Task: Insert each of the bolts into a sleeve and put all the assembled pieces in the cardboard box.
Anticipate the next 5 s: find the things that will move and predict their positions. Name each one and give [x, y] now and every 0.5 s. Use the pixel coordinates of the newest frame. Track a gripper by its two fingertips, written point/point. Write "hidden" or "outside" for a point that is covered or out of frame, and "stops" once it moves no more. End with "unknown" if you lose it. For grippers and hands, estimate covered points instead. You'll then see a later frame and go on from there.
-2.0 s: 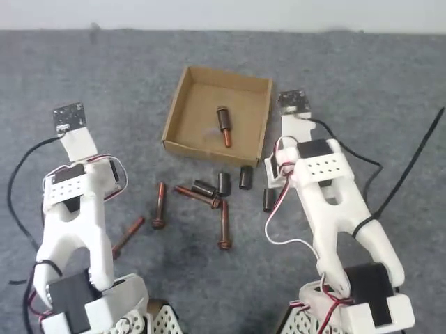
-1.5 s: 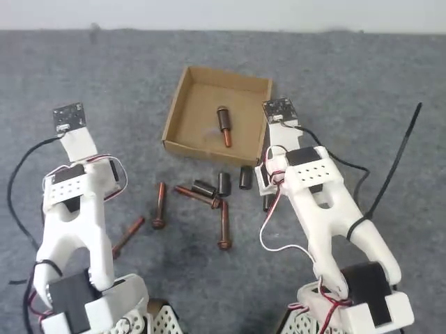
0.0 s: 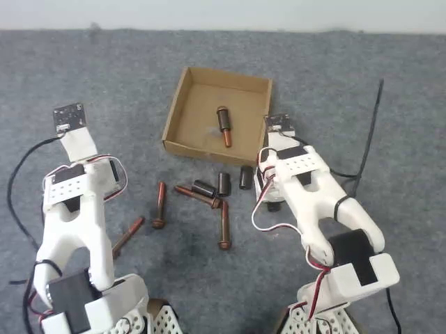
black sleeve: [273, 201] [289, 197] [305, 188] [314, 183] stops
copper bolt: [128, 238] [128, 238] [128, 238] [128, 238] [128, 238] [128, 238] [128, 238] [124, 236] [124, 236] [121, 233] [120, 232]
left gripper: [97, 193]/[105, 190] [97, 193]/[105, 190] [100, 194]/[109, 192] [110, 200]/[122, 200] [111, 216]/[129, 219] [106, 231]/[128, 239] [107, 238]/[128, 252] [109, 237]/[130, 254] [110, 234]/[128, 249] [112, 232]/[121, 241] [112, 231]/[119, 239]
right gripper: [266, 200]/[279, 199] [282, 196]/[295, 196] [299, 186]/[312, 187] [308, 181]/[321, 182] stops

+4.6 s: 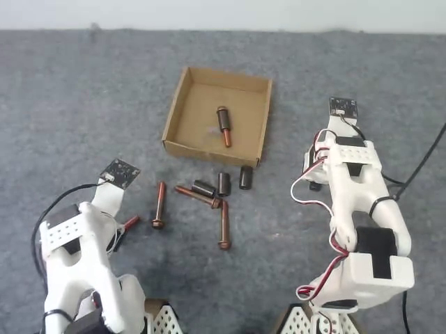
copper bolt: [120, 232] [121, 232] [114, 221] [106, 208] [92, 192] [91, 193] [91, 193] [91, 193] [88, 178] [88, 174] [88, 173]
left gripper: [112, 231]/[119, 239] [112, 231]/[119, 239] [108, 219]/[114, 227] [102, 204]/[107, 214] [90, 187]/[95, 197] [82, 189]/[88, 197] [82, 198]/[94, 200] [79, 191]/[91, 191] [76, 176]/[83, 179] [76, 175]/[82, 172] [78, 175]/[84, 168]

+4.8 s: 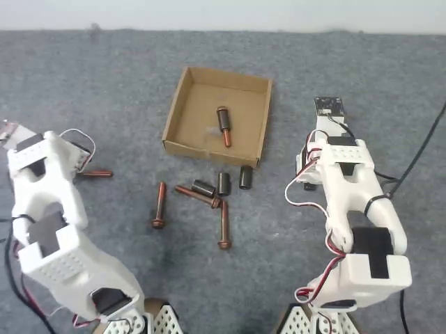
black sleeve: [310, 181] [310, 181] [310, 181] [310, 181] [306, 172] hidden hidden hidden hidden hidden hidden
copper bolt: [88, 173] [88, 173] [85, 179] [106, 184] [108, 180] [109, 180] [109, 180] [108, 180] [107, 179] [111, 177] [113, 176]
left gripper: [76, 175]/[82, 168] [81, 176]/[88, 168] [77, 177]/[85, 170] [99, 179]/[108, 175] [102, 175]/[111, 172] [102, 175]/[111, 172] [102, 175]/[111, 172] [101, 175]/[110, 171] [100, 174]/[109, 170] [104, 171]/[113, 168] [106, 170]/[115, 167]
right gripper: [304, 180]/[317, 180] [304, 180]/[317, 180] [304, 180]/[317, 180] [304, 180]/[317, 180] [300, 170]/[313, 171] [302, 153]/[316, 154] [292, 158]/[305, 159] [292, 160]/[305, 161] [293, 160]/[306, 161] [292, 139]/[305, 141] [260, 112]/[273, 112]

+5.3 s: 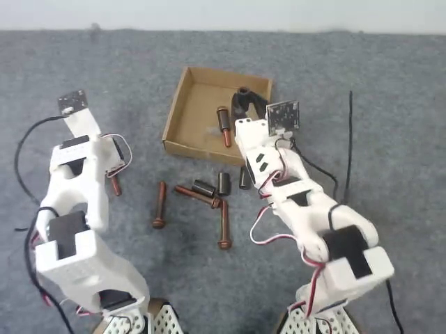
black sleeve: [243, 96] [233, 112] [236, 154] [242, 158] [248, 162] stops
copper bolt: [113, 175] [113, 175] [113, 175] [113, 175] [113, 175] hidden hidden hidden [196, 107] [211, 117] [230, 129]
left gripper: [106, 170]/[115, 167] [106, 170]/[115, 167] [106, 170]/[115, 167] [106, 170]/[115, 167] [106, 170]/[115, 167] [110, 159]/[119, 156] [117, 140]/[127, 137] [124, 121]/[134, 118] [171, 107]/[181, 106] [206, 111]/[216, 112] [225, 123]/[235, 126]
right gripper: [236, 96]/[250, 94] [226, 112]/[240, 109] [229, 155]/[243, 151] [235, 159]/[250, 155] [241, 162]/[256, 159] stops

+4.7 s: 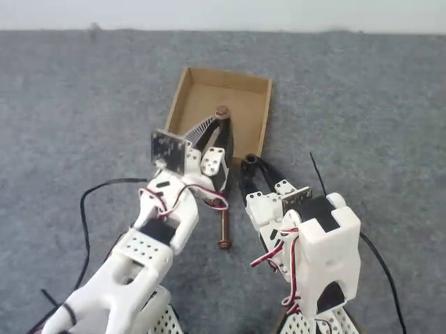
black sleeve: [251, 164] [251, 164] [251, 165] [251, 167] [251, 167] [252, 168] hidden hidden hidden [256, 165] [260, 168]
copper bolt: [222, 123] [235, 133] [242, 137] [243, 138] [244, 139] [247, 139] [250, 141] [252, 142] [254, 147] [254, 157] [260, 166]
left gripper: [217, 117]/[226, 119] [231, 127]/[240, 130] [237, 131]/[247, 135] [238, 132]/[248, 135] [240, 133]/[249, 136] [242, 133]/[252, 136] [245, 134]/[255, 138] [247, 136]/[257, 139] [249, 141]/[259, 145] [249, 152]/[259, 156] [248, 156]/[281, 175]
right gripper: [243, 164]/[259, 160] [243, 164]/[259, 160] [243, 166]/[258, 163] [243, 170]/[258, 167] [243, 171]/[258, 169] [244, 172]/[259, 169] [246, 170]/[261, 167] [248, 168]/[263, 165] [250, 167]/[265, 164] [250, 167]/[265, 164] [253, 166]/[269, 162]

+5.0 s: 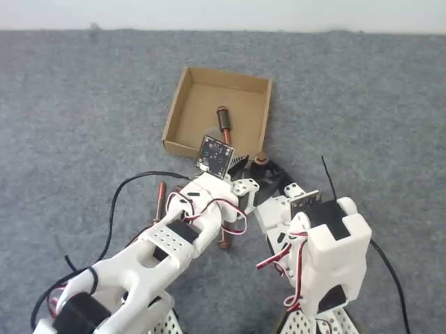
black sleeve: [260, 168] [261, 168] [261, 168] [261, 168] [268, 162] [269, 159] [266, 153] [258, 122] hidden hidden hidden
copper bolt: [260, 166] [261, 166] [261, 166] [261, 166] [268, 161] [269, 159] [266, 154] [258, 125] hidden hidden hidden
left gripper: [248, 156]/[281, 175] [236, 143]/[269, 161] [216, 136]/[240, 143] [161, 156]/[167, 157] [138, 177]/[144, 177] [140, 180]/[147, 180] [140, 180]/[147, 181] [140, 180]/[147, 181] [140, 180]/[147, 181] [140, 179]/[147, 180] [136, 179]/[143, 180]
right gripper: [253, 166]/[269, 162] [254, 166]/[270, 162] [254, 166]/[270, 162] [254, 166]/[270, 162] [261, 161]/[277, 157] [261, 158]/[278, 154] [259, 152]/[274, 149] [251, 123]/[265, 119] [243, 108]/[257, 104] [235, 111]/[248, 107] [231, 123]/[250, 118]

